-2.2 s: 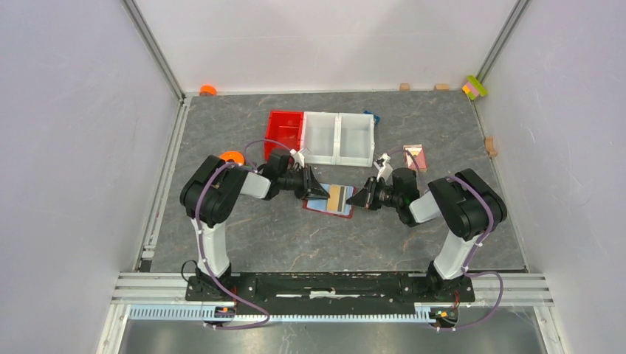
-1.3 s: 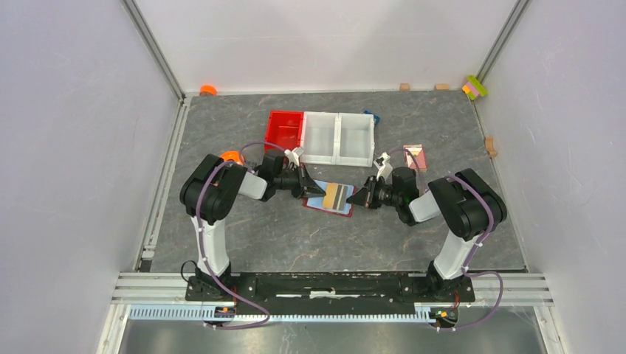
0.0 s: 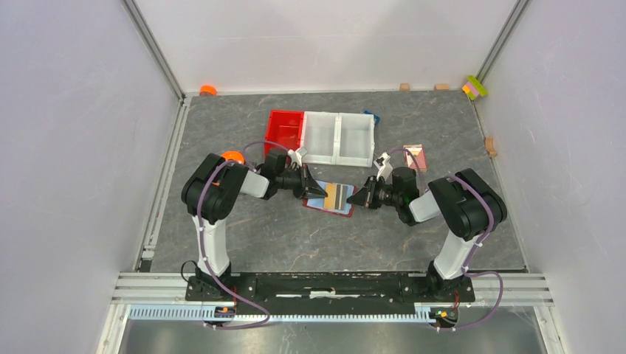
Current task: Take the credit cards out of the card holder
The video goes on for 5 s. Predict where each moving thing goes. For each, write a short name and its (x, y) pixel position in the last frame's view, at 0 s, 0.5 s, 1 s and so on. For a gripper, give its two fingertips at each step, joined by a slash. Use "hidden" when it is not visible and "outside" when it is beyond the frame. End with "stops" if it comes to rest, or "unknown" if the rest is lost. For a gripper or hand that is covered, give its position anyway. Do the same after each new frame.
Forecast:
gold credit card: (333, 197) (325, 195) (318, 191) (313, 181) (300, 148) (287, 130) (279, 130) hidden hidden hidden hidden
robot's left gripper: (327, 195)/(327, 195) (316, 192)/(316, 192) (312, 189)/(312, 189) (307, 185)/(307, 185) (295, 141)/(295, 141) (281, 118)/(281, 118) (278, 124)/(278, 124) (282, 128)/(282, 128) (281, 130)/(281, 130) (281, 135)/(289, 137) (280, 136)/(289, 137)

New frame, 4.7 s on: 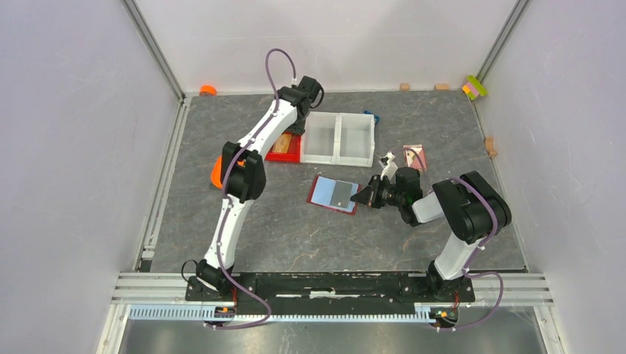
robot's left gripper: (283, 133)/(291, 135) (285, 156)/(294, 156) (305, 194)/(312, 194) (313, 194)/(319, 195) (325, 197)/(329, 198) (326, 199)/(329, 200) (319, 197)/(326, 196) (320, 196)/(328, 193) (311, 193)/(322, 191) (318, 193)/(328, 191) (325, 195)/(326, 195)

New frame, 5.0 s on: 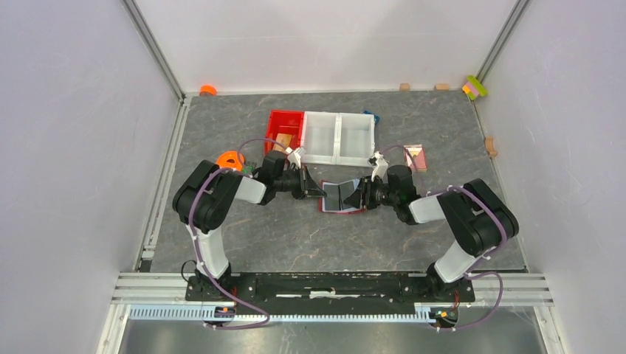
robot's right gripper: (345, 201)/(351, 199) (360, 189)/(368, 188) (345, 199)/(349, 197) (342, 196)/(345, 194) (346, 192)/(347, 191) (348, 190)/(349, 190) stops

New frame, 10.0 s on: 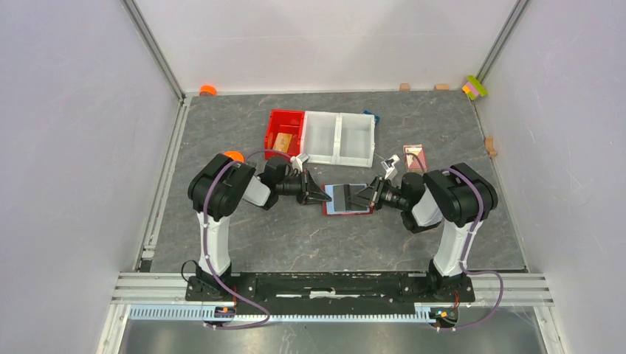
red card holder: (347, 199) (346, 202) (343, 202) (337, 202) (330, 201) stops
black credit card: (341, 198) (341, 200) (343, 194) (346, 183) (326, 150) (314, 129) (315, 134) (313, 141) stops
robot's left gripper: (330, 199)/(330, 199) (330, 203)/(330, 203) (327, 202)/(327, 202) (321, 201)/(321, 201) (313, 205)/(313, 205) stops
robot's right gripper: (349, 198)/(349, 198) (347, 202)/(347, 202) (354, 199)/(354, 199) (355, 186)/(355, 186) (329, 144)/(329, 144) (324, 126)/(324, 126) (319, 133)/(320, 133) (323, 133)/(336, 134) (340, 183)/(361, 175) (351, 197)/(365, 192) (357, 199)/(357, 199)

